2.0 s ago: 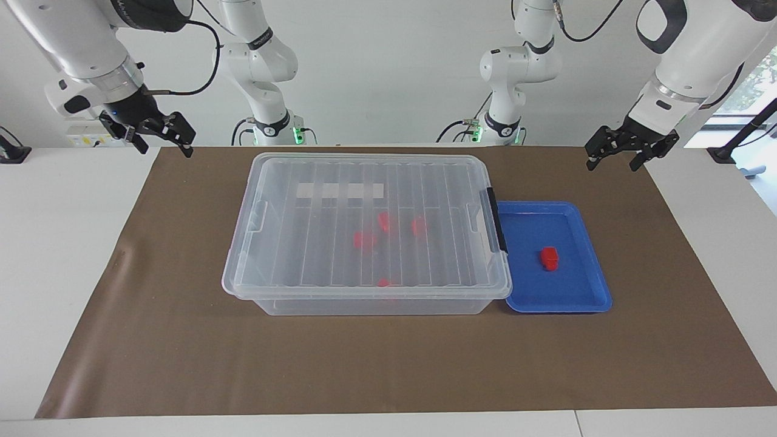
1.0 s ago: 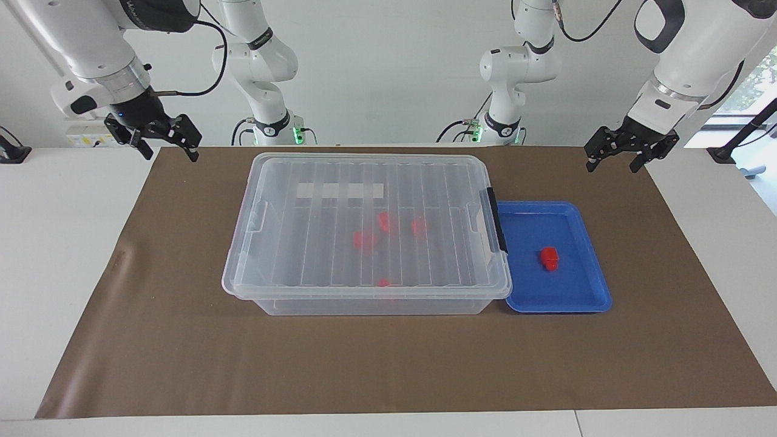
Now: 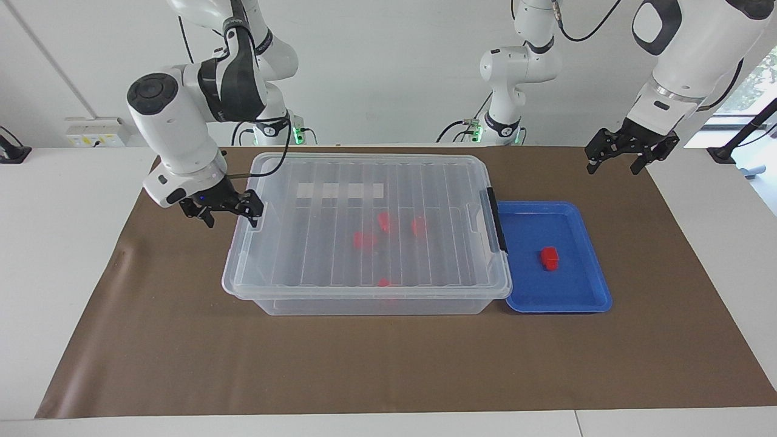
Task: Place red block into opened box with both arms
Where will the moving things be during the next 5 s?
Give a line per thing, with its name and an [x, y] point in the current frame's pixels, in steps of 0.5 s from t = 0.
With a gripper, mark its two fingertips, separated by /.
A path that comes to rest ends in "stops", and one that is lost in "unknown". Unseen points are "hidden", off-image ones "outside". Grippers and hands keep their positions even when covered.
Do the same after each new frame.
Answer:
clear plastic box lid: [368, 223] [367, 223] [358, 222] [341, 222] [322, 221] [307, 221] [291, 221] [287, 221] [279, 221] stops
red block: [549, 259] [549, 259] [549, 259] [549, 259] [549, 259] [551, 260] [568, 243] [549, 211] [491, 206] [461, 230] [448, 249]
robot's left gripper: [595, 170]/[636, 170] [588, 190]/[627, 189] [563, 226]/[598, 226] [542, 250]/[575, 251] [536, 255]/[567, 255] [545, 259]/[557, 259] [562, 241]/[574, 241] [546, 207]/[560, 207] [486, 204]/[500, 205] [450, 229]/[463, 230] [442, 249]/[455, 249]
robot's right gripper: [213, 225]/[253, 225] [216, 230]/[254, 230] [198, 230]/[236, 230] [182, 231]/[221, 229] [164, 231]/[203, 227] [149, 230]/[189, 225] [131, 228]/[172, 222] [127, 227]/[168, 221] [120, 227]/[161, 220] [120, 227]/[161, 220] [112, 215]/[156, 208]

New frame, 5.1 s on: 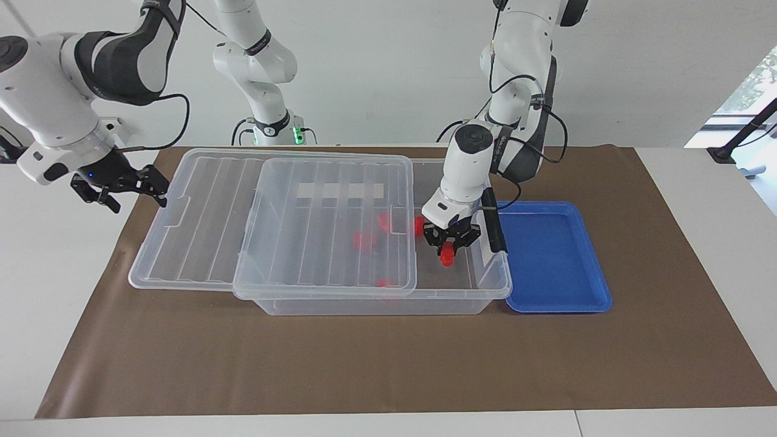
clear plastic box lid: [279, 221] [279, 221] [279, 221] [280, 221] [280, 221] [280, 221] [280, 221] [287, 221] [298, 221] [312, 222] [323, 223]
robot's left gripper: [440, 254]/[453, 254] [435, 264]/[447, 265] [428, 262]/[459, 262] [440, 235]/[475, 234] [472, 202]/[510, 200] [523, 205]/[562, 204] [579, 192]/[619, 191] [593, 177]/[633, 177] [591, 175]/[631, 175] stops
robot's right gripper: [119, 209]/[162, 204] [156, 178]/[199, 178] [153, 181]/[195, 182] [130, 198]/[141, 198] [131, 200]/[132, 200] [131, 204]/[131, 204] [148, 211]/[148, 211] [160, 214]/[161, 214] [172, 216]/[173, 216] [186, 218]/[186, 218] [191, 218]/[191, 218]

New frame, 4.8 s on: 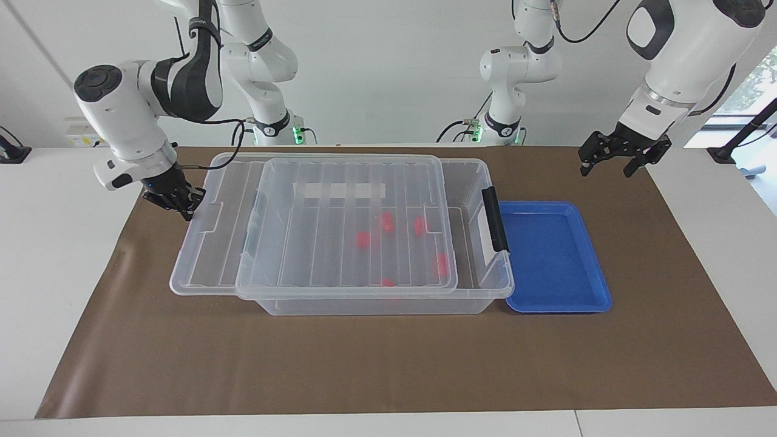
clear plastic box lid: [318, 222] [329, 223] [347, 223] [354, 223] [359, 223] [361, 223] [367, 223] stops
robot's right gripper: [190, 218]/[190, 218] [201, 219]/[201, 219] [215, 219]/[215, 219] [224, 218]/[225, 218] [228, 218]/[228, 218] [230, 218]/[231, 218] [233, 218]/[234, 218] [235, 218]/[236, 218] [235, 218]/[236, 218] [231, 209]/[231, 209] [205, 183]/[215, 184]

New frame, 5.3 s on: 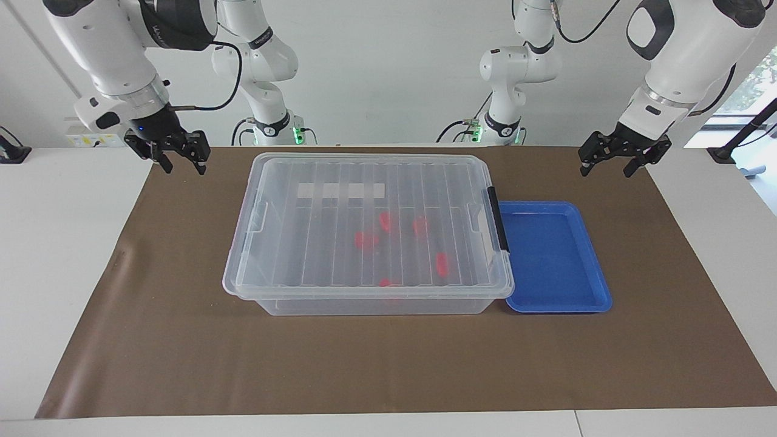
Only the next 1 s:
robot's right gripper: [172, 170]/[202, 171] [149, 154]/[192, 156] [150, 160]/[193, 162]

